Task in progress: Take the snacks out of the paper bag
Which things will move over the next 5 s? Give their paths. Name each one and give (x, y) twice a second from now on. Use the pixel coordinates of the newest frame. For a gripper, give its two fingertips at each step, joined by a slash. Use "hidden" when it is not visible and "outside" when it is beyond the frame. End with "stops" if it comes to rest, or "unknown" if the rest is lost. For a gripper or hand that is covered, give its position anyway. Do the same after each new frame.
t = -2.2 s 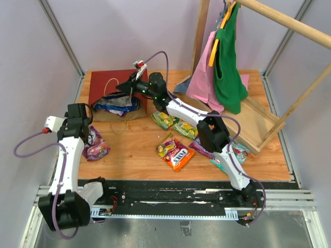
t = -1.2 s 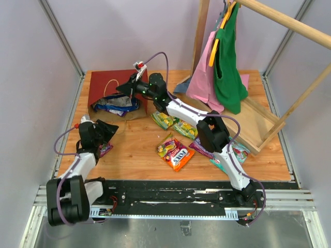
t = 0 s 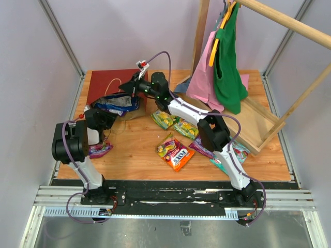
purple Fox's candy bag: (116, 103) (116, 103) (117, 104) (117, 104) (119, 116) (124, 129) (136, 144) (127, 139) (118, 136) (111, 143) (111, 148)
robot's left gripper: (115, 117)/(117, 114) (116, 114)/(118, 110) (117, 109)/(117, 109) (112, 107)/(112, 107) (102, 103)/(102, 103) (116, 125)/(116, 125) (129, 141)/(129, 141) (122, 144)/(122, 144) (104, 124)/(104, 124) (101, 144)/(101, 144) (119, 140)/(119, 140)

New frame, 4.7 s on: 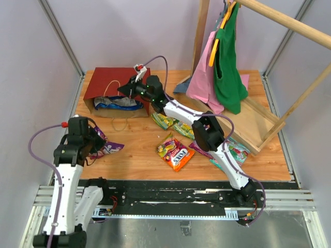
purple Fox's candy bag: (108, 148) (113, 149) (116, 145) (119, 143) (126, 145) (131, 147) (134, 149) (136, 151) stops
robot's left gripper: (105, 141)/(105, 141) (122, 141)/(122, 141) (130, 139)/(130, 139) (130, 129)/(130, 129) (137, 136)/(137, 136) (145, 138)/(145, 138) (149, 138)/(149, 138) (146, 147)/(154, 142) (149, 136)/(162, 131) (129, 123)/(142, 116) (127, 125)/(130, 122)

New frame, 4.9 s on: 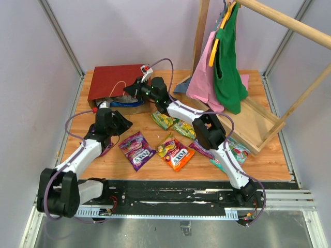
red paper bag: (120, 90) (121, 90) (121, 89) (122, 89) (121, 88) (121, 88) (121, 88) (121, 88) (122, 88) (125, 85) (127, 84)
blue chip bag: (121, 95) (122, 95) (122, 95) (124, 93) (123, 93) (123, 93) (123, 93) (124, 94) (124, 93) (126, 91) (128, 91)
robot's left gripper: (127, 126)/(131, 123) (116, 118)/(117, 117) (117, 112)/(118, 110) (116, 100)/(117, 99) (111, 87)/(112, 85) (113, 107)/(113, 106) (109, 106)/(110, 104) (110, 106)/(110, 103) (110, 103)/(110, 99) (111, 98)/(112, 95) (114, 95)/(114, 94)

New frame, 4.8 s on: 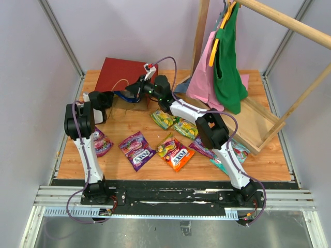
yellow M&M's packet: (117, 95) (118, 96) (117, 99) (118, 105) (126, 117) (139, 128) (140, 129) (139, 127) hidden hidden hidden
robot's left gripper: (113, 96)/(113, 93) (115, 94)/(115, 94) (116, 102)/(116, 102) (113, 102)/(113, 102) (123, 120)/(123, 120) (136, 130)/(136, 130) (137, 135)/(137, 135) (130, 123)/(130, 123) (132, 128)/(132, 128) (138, 126)/(138, 126) (146, 126)/(146, 126)
robot's right gripper: (126, 88)/(126, 88) (126, 88)/(126, 88) (127, 87)/(127, 87) (127, 86)/(127, 86) (127, 86)/(127, 86) (128, 88)/(128, 88) (128, 90)/(128, 90) (128, 90)/(128, 90) (129, 91)/(129, 91) (130, 95)/(130, 95) (130, 95)/(130, 95)

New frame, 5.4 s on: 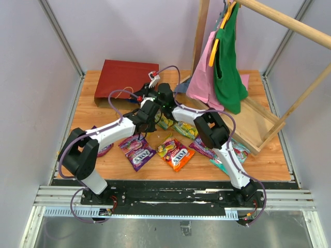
red paper bag: (127, 85) (127, 85) (128, 86) (128, 86) (128, 86) (128, 86) (128, 85) (128, 86) (128, 87) (124, 89) (120, 89)
blue chip bag: (129, 91) (129, 91) (130, 91) (130, 91) (130, 91) (130, 91) (130, 91) (130, 92) (129, 93) (125, 95) (117, 97)
robot's left gripper: (150, 128)/(151, 128) (143, 123)/(160, 123) (122, 119)/(137, 113) (117, 124)/(127, 116) (117, 115)/(124, 106) (123, 107)/(126, 100) (121, 99)/(124, 91) (122, 100)/(125, 92) (125, 97)/(125, 97) (122, 93)/(122, 93) (112, 85)/(112, 85)
robot's right gripper: (131, 95)/(131, 95) (133, 95)/(133, 95) (134, 95)/(134, 95) (134, 94)/(134, 94) (131, 89)/(131, 89) (127, 85)/(127, 85) (128, 85)/(128, 85) (128, 85)/(128, 85) (128, 85)/(128, 85) (127, 83)/(127, 83) (126, 82)/(126, 82)

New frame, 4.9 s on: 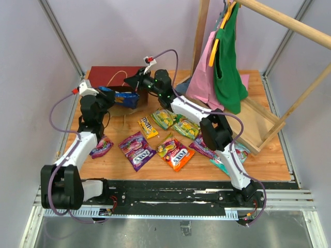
red paper bag: (118, 91) (126, 83) (129, 86) (126, 94) (118, 90) (123, 81) (131, 80) (136, 77) stops
blue chip bag: (119, 98) (108, 94) (85, 90) (69, 89) (63, 107) (64, 107) (70, 105) (72, 102) (76, 101) (83, 99) (94, 97)
robot's left gripper: (113, 91)/(113, 91) (110, 82)/(110, 82) (89, 78)/(89, 78) (72, 82)/(72, 82) (59, 86)/(59, 86) (58, 86)/(58, 86) (64, 87)/(64, 87) (74, 88)/(74, 88) (76, 86)/(76, 86) (87, 85)/(87, 85) (97, 85)/(97, 85)
robot's right gripper: (125, 80)/(125, 80) (127, 81)/(127, 81) (127, 76)/(127, 76) (123, 65)/(123, 65) (124, 51)/(124, 51) (142, 61)/(142, 61) (146, 53)/(146, 53) (149, 54)/(149, 54) (143, 59)/(151, 56) (144, 45)/(161, 39) (156, 44)/(174, 35)

